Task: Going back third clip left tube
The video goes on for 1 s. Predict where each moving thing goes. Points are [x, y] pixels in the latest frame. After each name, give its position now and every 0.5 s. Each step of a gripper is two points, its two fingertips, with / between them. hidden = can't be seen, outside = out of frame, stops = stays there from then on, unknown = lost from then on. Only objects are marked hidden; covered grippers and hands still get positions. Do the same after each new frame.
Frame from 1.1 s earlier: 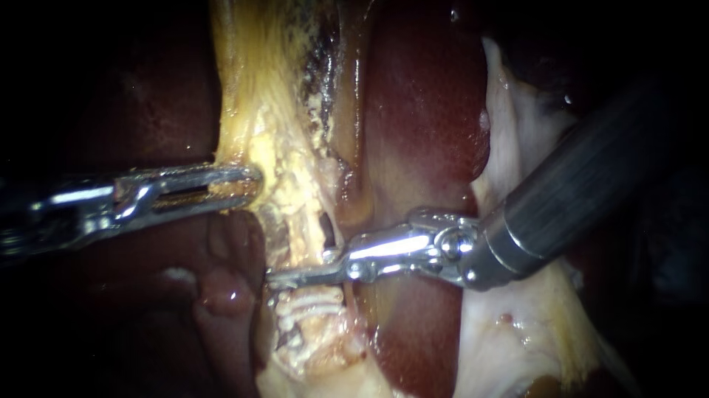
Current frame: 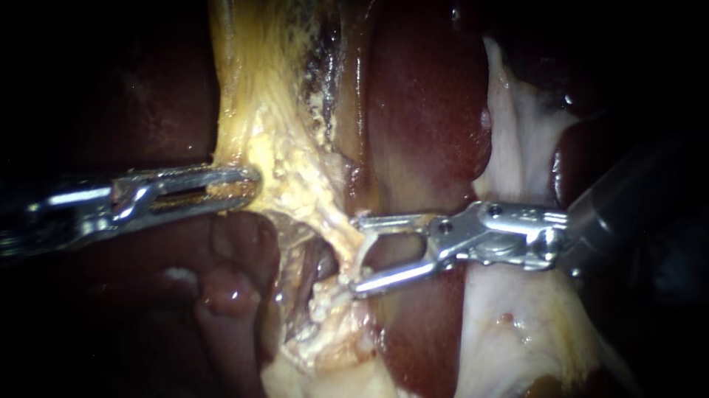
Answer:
white surgical clip: [352, 266] [307, 258] [310, 258]
left gripper: [257, 174]/[253, 198] [257, 172]/[254, 197] [274, 175]/[269, 198]
right gripper: [354, 223]/[352, 291] [391, 197]/[402, 266] [402, 190]/[414, 265]

